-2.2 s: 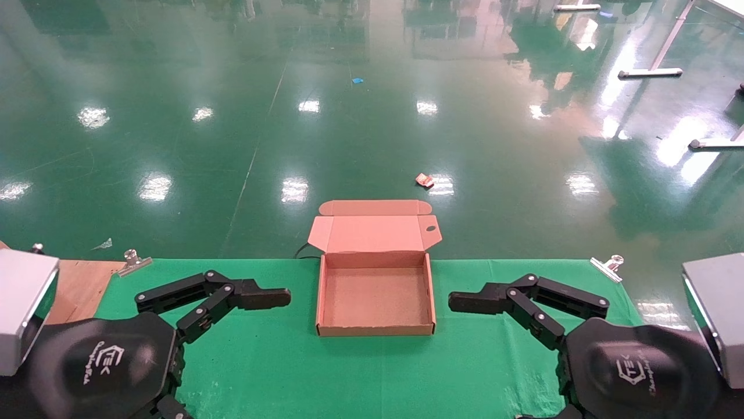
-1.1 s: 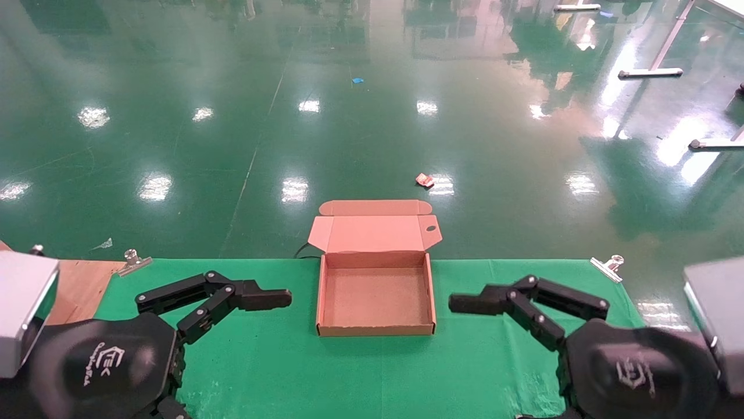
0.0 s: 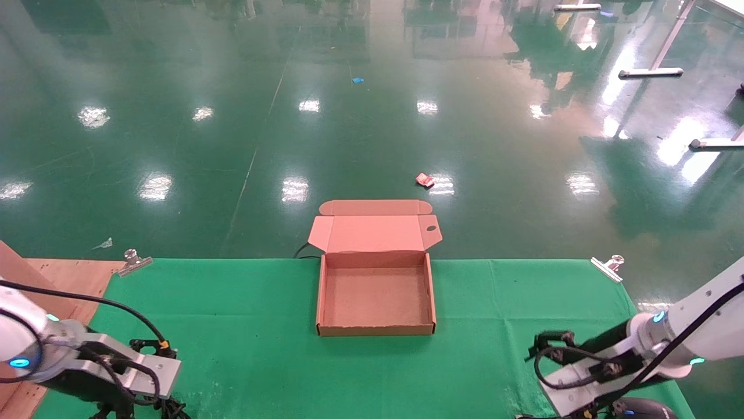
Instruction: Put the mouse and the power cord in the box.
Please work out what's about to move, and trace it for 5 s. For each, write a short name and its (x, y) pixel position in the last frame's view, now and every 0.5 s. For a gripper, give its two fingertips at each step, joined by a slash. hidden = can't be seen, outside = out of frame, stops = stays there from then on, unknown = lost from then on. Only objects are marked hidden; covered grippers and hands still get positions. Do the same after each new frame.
black wired mouse: (641, 412) (641, 412) (641, 412) (641, 412) (641, 412) (636, 411) (579, 375) (424, 251) (438, 276) (437, 262) (462, 278)
bundled black power cord: (160, 413) (169, 409) (177, 404) (180, 403) (180, 403) (185, 403) (216, 372) (290, 256) (333, 218) (354, 225) (389, 237)
robot's left gripper: outside/(185, 374) (164, 401)/(183, 354) (167, 412)/(184, 364) (169, 417)/(186, 373) (172, 414)/(184, 385) (179, 406)/(185, 391) (205, 372)/(212, 358) (278, 265)/(285, 253) (319, 228)/(325, 215) (340, 220)/(344, 209) (383, 244)/(386, 233)
robot's right gripper: outside/(530, 377) outside/(534, 396) outside/(538, 403) outside/(543, 404) outside/(545, 416) outside (533, 369)/(531, 365) (465, 250)/(463, 246) (436, 228)/(434, 224) (448, 233)/(446, 229) (485, 247)/(483, 243)

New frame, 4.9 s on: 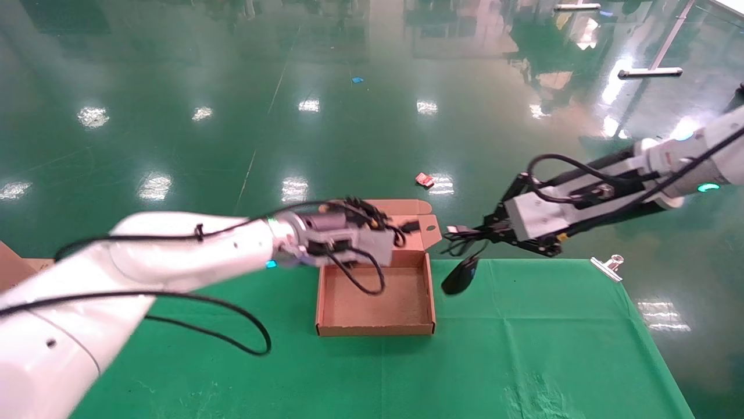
black wired mouse: (460, 276) (466, 286) (472, 296) (425, 271) (370, 283) (356, 307) stops
bundled black power cord: (386, 232) (400, 260) (414, 288) stops
robot's left gripper: (377, 235)/(379, 225) (383, 266)/(386, 255) (385, 268)/(388, 251) (346, 227)/(343, 196) (284, 234)/(278, 189) (261, 242)/(254, 197) (260, 243)/(252, 197) (263, 244)/(255, 198) (287, 255)/(274, 207) (305, 271)/(289, 217) (304, 303)/(290, 238)
robot's right gripper: (478, 244)/(477, 240) (494, 252)/(492, 248) (477, 256)/(475, 252) (427, 234)/(426, 231) (370, 238)/(369, 235) (367, 272)/(365, 269) (381, 279)/(380, 275) (381, 284)/(377, 271) (369, 318)/(367, 285) (364, 339)/(373, 288) (384, 353)/(398, 289)

